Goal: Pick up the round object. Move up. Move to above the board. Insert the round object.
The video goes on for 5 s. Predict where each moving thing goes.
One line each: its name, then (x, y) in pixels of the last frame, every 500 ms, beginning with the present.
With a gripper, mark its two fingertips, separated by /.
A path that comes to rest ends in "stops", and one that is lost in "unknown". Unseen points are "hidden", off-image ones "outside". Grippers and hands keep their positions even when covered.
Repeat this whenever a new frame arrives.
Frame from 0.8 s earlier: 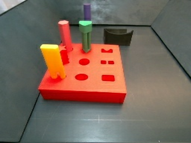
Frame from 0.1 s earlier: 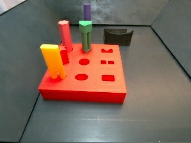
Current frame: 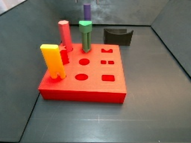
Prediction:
purple cylinder: (87, 19) (87, 19) (86, 19) (86, 19) (87, 18) (88, 14) (89, 9) (91, 3) (91, 1) stops
gripper: (97, 4)/(79, 3) (95, 12)/(78, 12) (94, 15)/(77, 15) (90, 15)/(82, 15) (91, 15)/(83, 15) (91, 11)/(84, 11) outside outside outside outside outside

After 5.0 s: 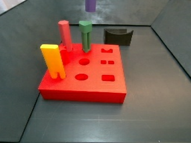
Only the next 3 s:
purple cylinder: (90, 2) (90, 4) (89, 10) (88, 25) (86, 34) (81, 39) (76, 48)
red board with holes: (83, 72) (83, 72) (83, 72) (83, 72) (83, 72) (81, 72) (77, 71)
yellow two-pronged block: (54, 62) (54, 62) (54, 62) (54, 62) (54, 62) (52, 62) (46, 62)
pink hexagonal peg: (66, 36) (66, 36) (66, 36) (66, 36) (66, 36) (64, 36) (59, 37)
green three-pronged peg: (86, 36) (86, 36) (86, 36) (86, 36) hidden (84, 36) (79, 36)
red star peg: (63, 55) (63, 55) (63, 55) (63, 55) (63, 55) (62, 55) (56, 56)
gripper: outside outside outside (96, 17)/(82, 16) (93, 31)/(79, 31) (88, 33)/(75, 33) (83, 42)/(71, 42)

